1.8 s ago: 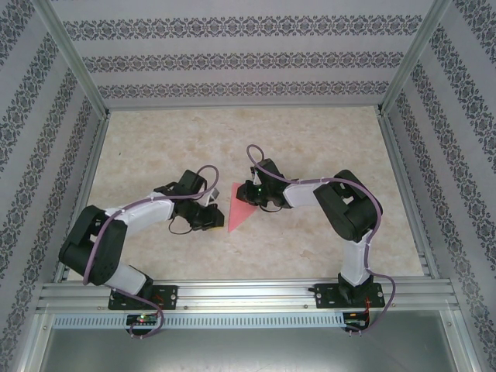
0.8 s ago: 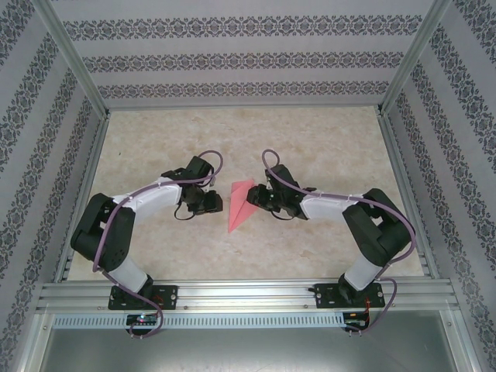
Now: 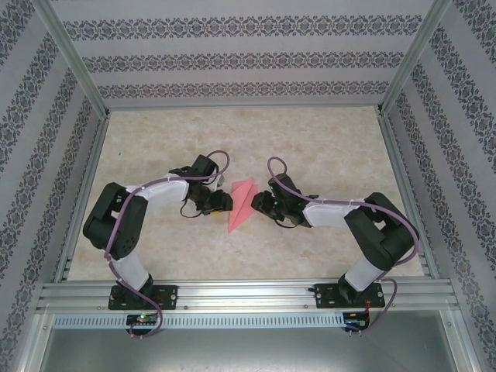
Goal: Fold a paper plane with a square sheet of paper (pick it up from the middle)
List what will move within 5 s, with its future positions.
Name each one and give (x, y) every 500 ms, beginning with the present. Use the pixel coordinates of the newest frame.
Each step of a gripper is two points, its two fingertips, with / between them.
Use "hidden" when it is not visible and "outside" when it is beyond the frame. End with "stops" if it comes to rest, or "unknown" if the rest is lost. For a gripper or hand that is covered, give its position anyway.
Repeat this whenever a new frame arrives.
pink folded paper: (243, 202) (243, 202) (242, 201) (241, 201) (241, 200) (242, 199) (272, 199) (270, 208) (249, 211) (240, 211) (239, 211)
robot's left gripper: (220, 212)/(230, 210) (222, 213)/(231, 211) (223, 213)/(230, 211) (223, 213)/(229, 211) (223, 213)/(229, 211) (221, 212)/(228, 211) (203, 197)/(211, 195) (180, 198)/(192, 194) (174, 200)/(186, 195) (178, 203)/(191, 198) (190, 202)/(209, 196)
robot's right gripper: (253, 204)/(260, 208) (250, 204)/(256, 208) (245, 202)/(251, 207) (239, 198)/(245, 203) (235, 199)/(240, 202) (236, 201)/(238, 201) (267, 189)/(269, 189) (273, 204)/(276, 203) (243, 212)/(250, 210) (225, 199)/(246, 198) (267, 190)/(289, 200)

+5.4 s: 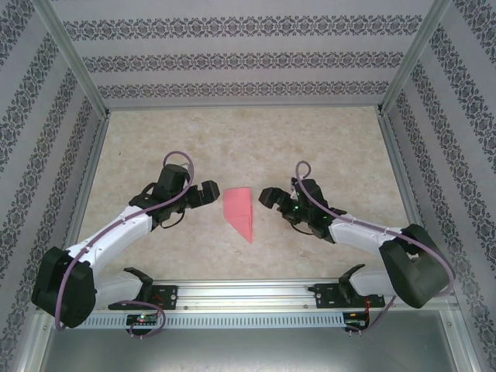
pink folded paper: (239, 211) (239, 211) (240, 211) (240, 211) (240, 211) (241, 211) (243, 210) (245, 210) (246, 208) stops
robot's left gripper: (192, 199)/(215, 191) (194, 207)/(217, 197) (195, 207)/(218, 198) (200, 210)/(222, 201) (210, 211)/(229, 202) (223, 216)/(235, 209) (234, 212)/(240, 207) (233, 212)/(240, 207) (235, 210)/(243, 204) (239, 209)/(247, 204) (242, 211)/(246, 208)
robot's right gripper: (260, 197)/(276, 209) (236, 208)/(246, 212) (233, 210)/(242, 213) (237, 211)/(247, 215) (240, 213)/(248, 217) (241, 213)/(248, 217) (241, 212)/(249, 216) (244, 212)/(252, 217) (248, 215)/(255, 219) stops

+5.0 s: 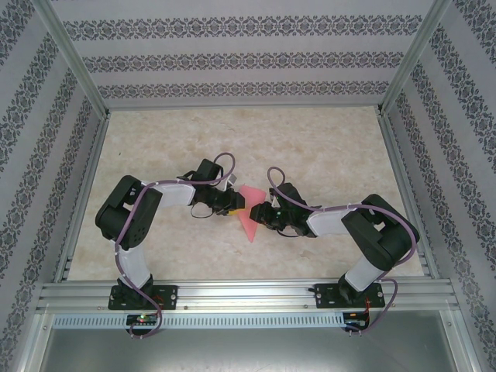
robot's left gripper: (242, 211)/(246, 209) (238, 214)/(239, 213) (236, 212)/(237, 212) (236, 212)/(237, 212) (236, 212)/(238, 211) (237, 212)/(238, 211) (235, 213)/(239, 210) (218, 205)/(235, 197) (214, 203)/(231, 195) (220, 207)/(237, 199) (230, 210)/(245, 203)
robot's right gripper: (249, 216)/(255, 219) (248, 216)/(255, 220) (249, 208)/(259, 209) (236, 235)/(245, 227) (239, 230)/(245, 224) (242, 226)/(245, 223) (245, 224)/(245, 224) (247, 220)/(247, 220) (246, 221)/(246, 221) (248, 217)/(248, 217) (249, 216)/(249, 216)

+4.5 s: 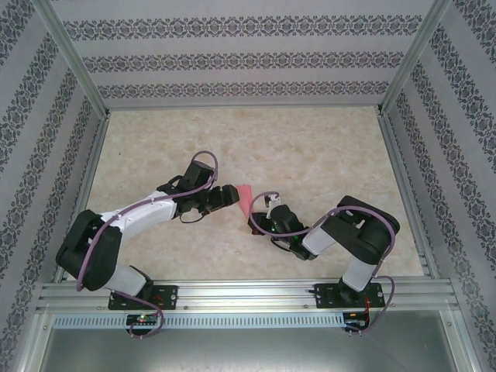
robot's left gripper: (220, 207)/(237, 199) (230, 210)/(245, 203) (243, 203)/(256, 196) (247, 203)/(259, 195) (247, 203)/(260, 196) (248, 202)/(261, 195) (248, 202)/(261, 195) (249, 202)/(261, 194) (250, 201)/(262, 193) (254, 199)/(266, 192) (257, 200)/(268, 192)

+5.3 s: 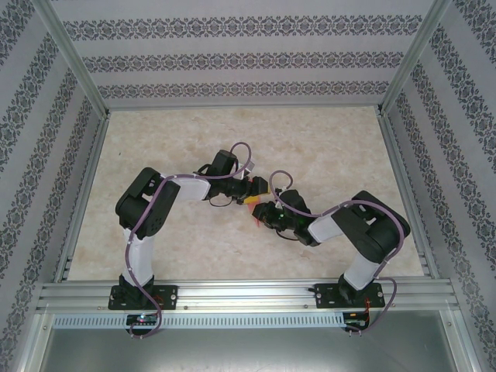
robot's right gripper: (252, 212)/(254, 214) (256, 218)/(257, 218) (257, 219)/(258, 219) (258, 209)/(260, 210) (251, 209)/(251, 209) (252, 215)/(252, 215) (252, 221)/(252, 221) (253, 224)/(253, 224) (260, 226)/(260, 226) (247, 215)/(248, 215) (251, 218)/(251, 218)

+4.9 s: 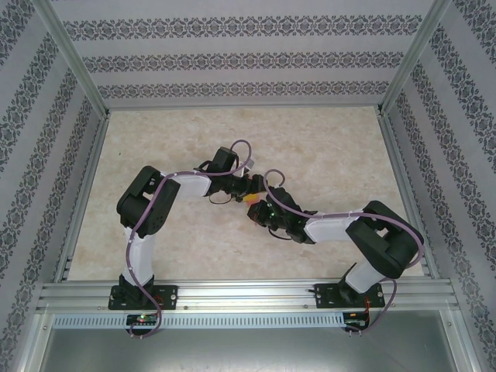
robot's right gripper: (248, 213)/(248, 213) (252, 217)/(252, 217) (254, 222)/(254, 222) (256, 225)/(256, 225) (252, 216)/(252, 216) (249, 212)/(249, 212) (249, 211)/(249, 211) (254, 215)/(254, 216) stops

